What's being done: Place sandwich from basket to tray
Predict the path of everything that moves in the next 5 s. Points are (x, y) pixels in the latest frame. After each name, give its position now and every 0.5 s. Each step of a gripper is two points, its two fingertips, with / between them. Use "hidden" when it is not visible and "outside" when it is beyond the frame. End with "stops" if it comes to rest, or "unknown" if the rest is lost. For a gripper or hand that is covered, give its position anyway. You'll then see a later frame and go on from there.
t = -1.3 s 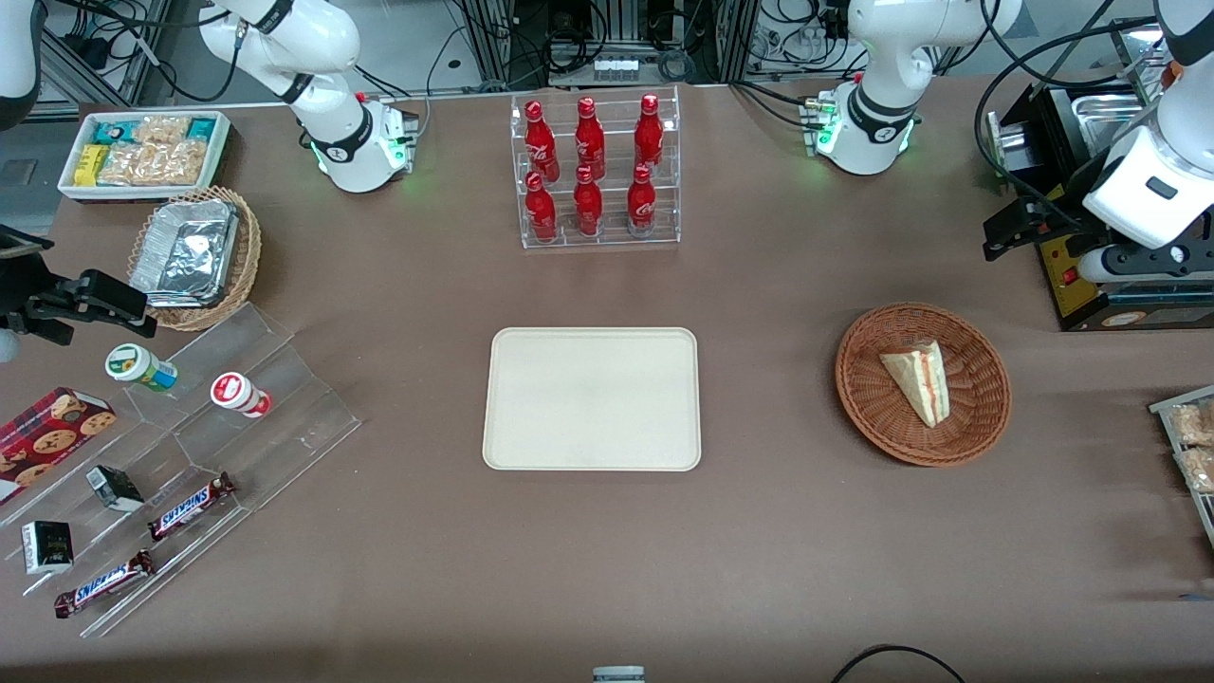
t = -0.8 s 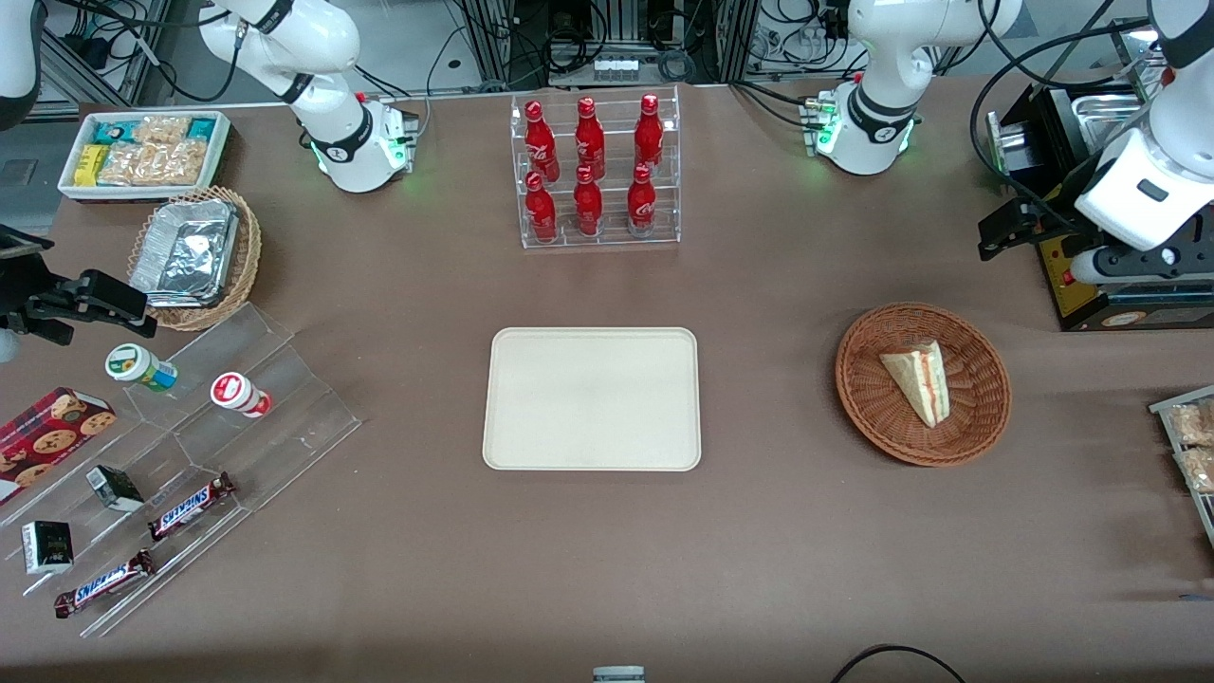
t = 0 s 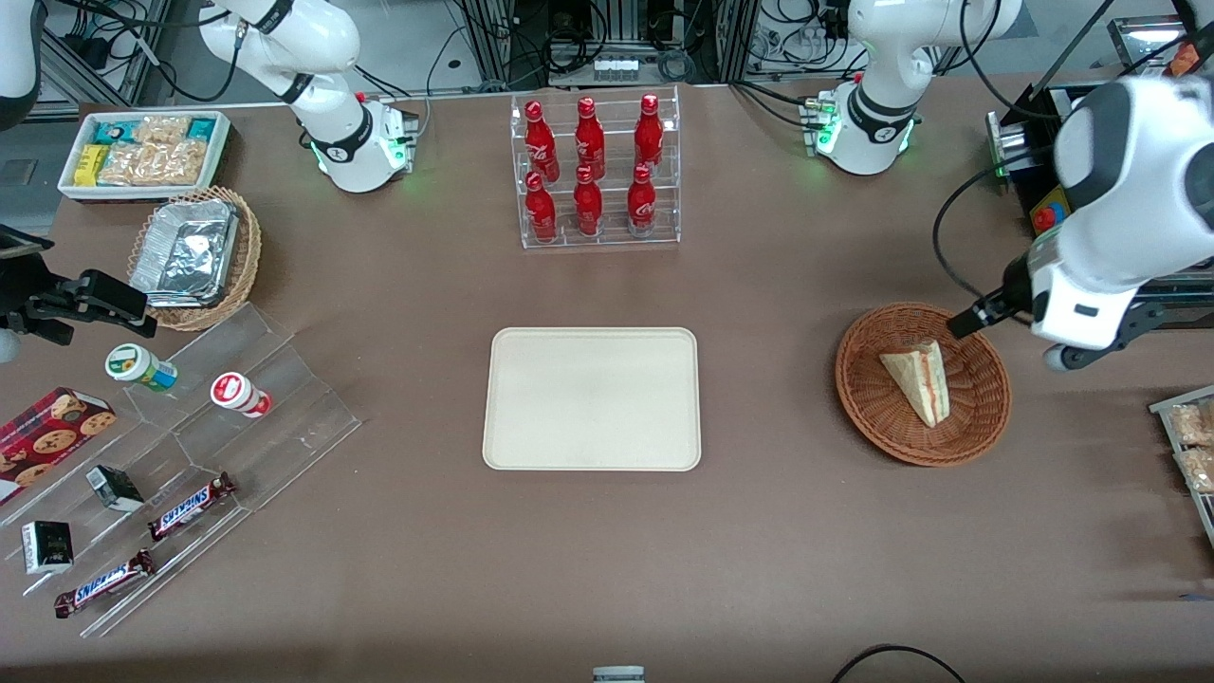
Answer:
triangular sandwich: (920, 379) (920, 379) (920, 379) (920, 379) (921, 380) (936, 373) (872, 366) (744, 372) (661, 391) (653, 404) (652, 405)
gripper: (955, 330)/(1008, 299) (926, 352)/(968, 322) (912, 360)/(952, 333) (902, 369)/(942, 344) (908, 364)/(930, 351) (934, 351)/(946, 344) (878, 337)/(887, 333) (735, 334)/(744, 331) (646, 362)/(655, 360) (650, 379)/(659, 378) (653, 382)/(660, 381)

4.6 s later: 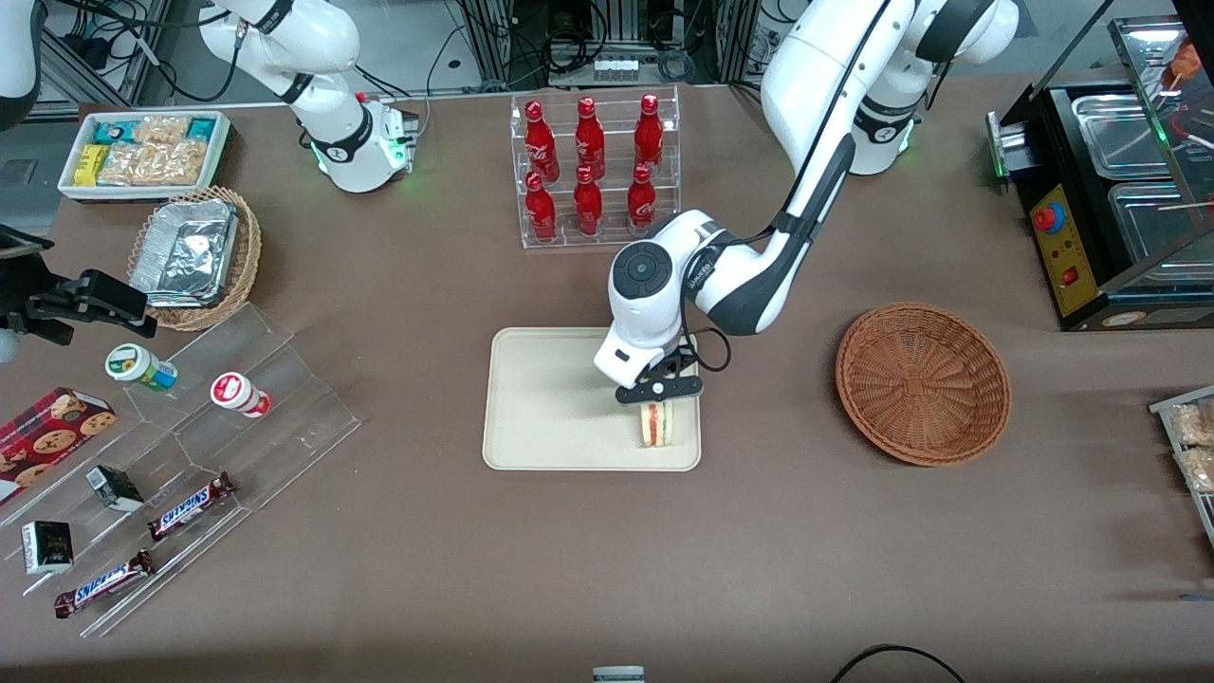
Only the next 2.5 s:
gripper: (653, 380)/(661, 379) (652, 382)/(659, 381) (629, 382)/(665, 377) (733, 357)/(799, 338) (879, 324)/(952, 309) (993, 284)/(1067, 273)

